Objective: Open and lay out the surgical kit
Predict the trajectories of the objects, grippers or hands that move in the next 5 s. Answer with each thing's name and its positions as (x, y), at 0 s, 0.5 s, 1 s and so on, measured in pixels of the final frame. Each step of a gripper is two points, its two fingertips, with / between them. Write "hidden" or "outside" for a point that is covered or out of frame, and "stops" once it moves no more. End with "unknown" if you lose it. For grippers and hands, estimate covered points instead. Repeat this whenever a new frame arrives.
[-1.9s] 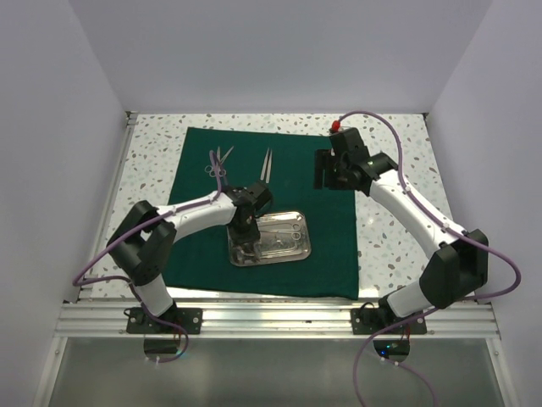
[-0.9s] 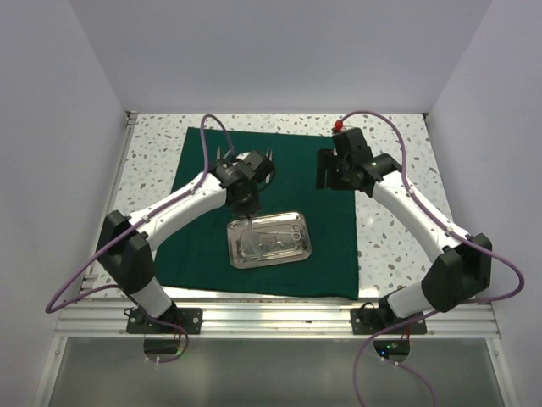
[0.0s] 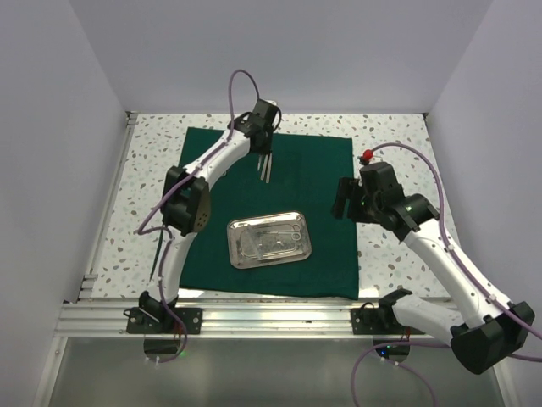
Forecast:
steel scalpel handle: (253, 244) (253, 244) (253, 244) (252, 245) (246, 244) (247, 245) (251, 246) (247, 248) (247, 247) (253, 231) (285, 182)
robot's left gripper: (260, 150)/(264, 151) (262, 151)/(270, 152) (240, 198)/(247, 198) (245, 231)/(253, 231) (239, 223)/(248, 224) (235, 228)/(243, 228) (239, 227)/(246, 227) (242, 230)/(245, 229) (245, 227)/(245, 227) (253, 201)/(253, 201) (290, 159)/(290, 159)
robot's right gripper: (333, 210)/(357, 213) (323, 210)/(347, 211) (287, 218)/(309, 213) (293, 223)/(315, 218) (297, 226)/(318, 220) (297, 226)/(318, 221) (297, 227)/(319, 221) (297, 228)/(319, 222) (298, 228)/(319, 223) (299, 228)/(320, 222) (314, 233)/(337, 229)

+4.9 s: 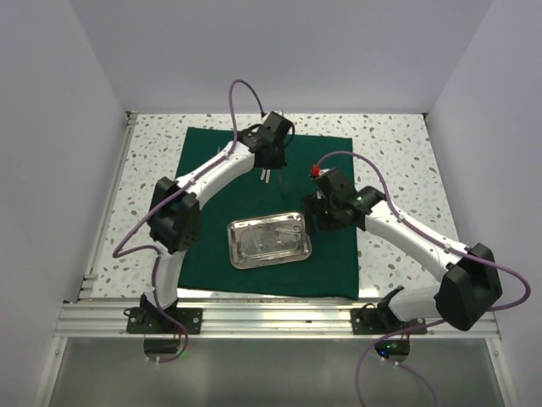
steel scalpel handle: (281, 182) (300, 179) (300, 179) (300, 179) (300, 179) (300, 179) (300, 179) (300, 179) (300, 179) (300, 179) hidden
steel scalpel handle: (258, 242) (258, 242) (258, 242) (258, 242) (257, 242) (254, 243) (254, 240) (264, 223) (289, 192) (307, 174) hidden
robot's left gripper: (278, 166)/(278, 166) (302, 156)/(302, 156) (277, 154)/(295, 153) (237, 226)/(253, 226) (243, 227)/(259, 227) (248, 227)/(257, 226) (251, 227)/(251, 227) (264, 202)/(264, 202) (294, 173)/(294, 173) (293, 154)/(305, 154) (265, 188)/(276, 189)
robot's right gripper: (307, 230)/(329, 225) (329, 241)/(354, 239) (321, 233)/(346, 230) (304, 217)/(327, 212) (305, 218)/(329, 213) (306, 218)/(330, 213) (308, 219)/(332, 214) (313, 221)/(337, 216) (322, 223)/(348, 220) (336, 226)/(363, 225) (311, 222)/(336, 219)

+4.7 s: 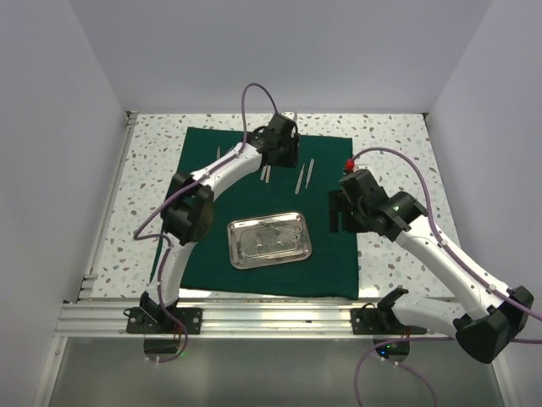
ring-handled steel forceps: (282, 228) (282, 228) (282, 228) (281, 227) (283, 224) (283, 222) (285, 239) stops
robot's left gripper: (285, 162)/(297, 163) (247, 214)/(257, 215) (206, 219)/(216, 217) (203, 225)/(213, 222) (202, 226)/(211, 224) (201, 227)/(209, 225) (200, 228)/(208, 226) (199, 227)/(207, 225) (199, 230)/(205, 228) stops
robot's right gripper: (332, 225)/(358, 224) (289, 213)/(312, 208) (260, 223)/(280, 215) (252, 225)/(271, 216) (265, 222)/(272, 218) (266, 220)/(266, 220) (271, 221)/(286, 212) (283, 228)/(297, 218) (268, 228)/(282, 218) (262, 235)/(277, 224) (261, 230)/(276, 220)

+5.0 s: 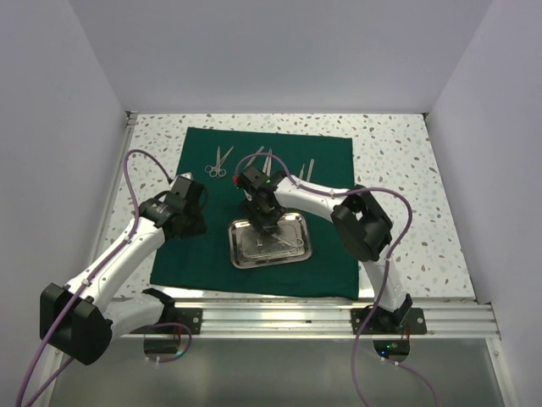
ring-handled steel forceps: (285, 240) (289, 235) (289, 235) (289, 234) (264, 201) (237, 187) (238, 188) (239, 188) (239, 188) (239, 188) (234, 185)
robot's left gripper: (196, 232)/(202, 231) (196, 232)/(202, 231) (196, 232)/(202, 231) (196, 230)/(202, 228) (196, 228)/(202, 226) (194, 229)/(200, 228) (190, 239)/(196, 238) (211, 211)/(220, 210) (237, 193)/(244, 192) (247, 192)/(254, 192) (241, 194)/(248, 193)
robot's right gripper: (261, 230)/(276, 220) (274, 219)/(283, 214) (280, 217)/(282, 217) (281, 217)/(281, 217) (260, 181)/(260, 180) (235, 167)/(235, 167) (224, 150)/(224, 150) (238, 142)/(261, 147) (289, 146)/(317, 147) (299, 165)/(327, 165) (307, 169)/(335, 169)

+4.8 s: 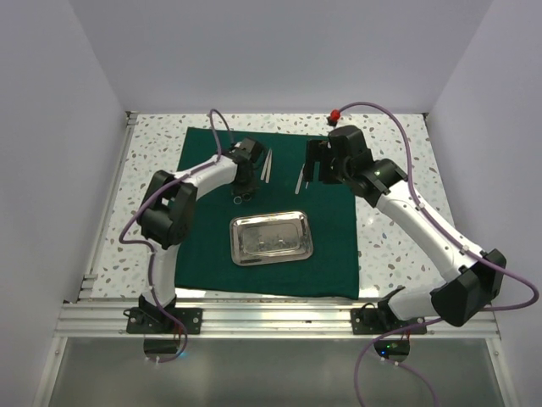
ring-handled steel forceps: (239, 188) (223, 178) (211, 167) stops
robot's left gripper: (242, 195)/(249, 194) (230, 190)/(237, 189) (213, 174)/(219, 172) (213, 177)/(219, 176) (246, 222)/(253, 226) (265, 239)/(271, 244) (267, 247)/(273, 253) (265, 245)/(270, 250) (263, 251)/(269, 257) (265, 247)/(270, 253) (268, 251)/(269, 253)
robot's right gripper: (305, 170)/(333, 170) (311, 172)/(338, 172) (312, 176)/(340, 176) (312, 183)/(339, 181) (315, 203)/(342, 199) (322, 212)/(349, 208) (326, 219)/(354, 215) (328, 220)/(356, 216) (329, 225)/(357, 221) stops

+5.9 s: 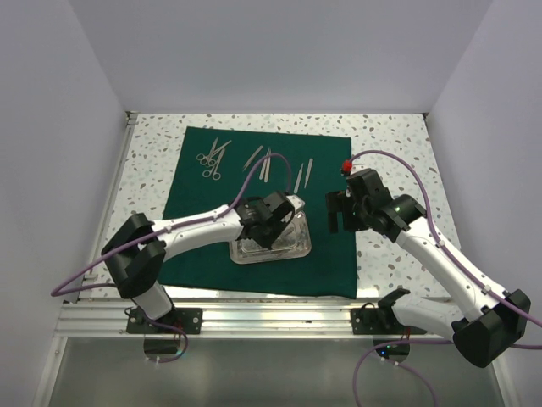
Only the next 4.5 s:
long thin steel instrument: (274, 248) (276, 245) (279, 242) (276, 242) (274, 242) (273, 243) (273, 243) (272, 245) (276, 241) (282, 233)
robot's left gripper: (268, 241)/(268, 241) (274, 222)/(274, 222) (275, 231)/(283, 239) (291, 235)/(299, 243) (295, 234)/(302, 243) (298, 232)/(303, 240) (298, 233)/(303, 241) (298, 234)/(300, 238) (298, 226)/(298, 226) (287, 218)/(287, 218)

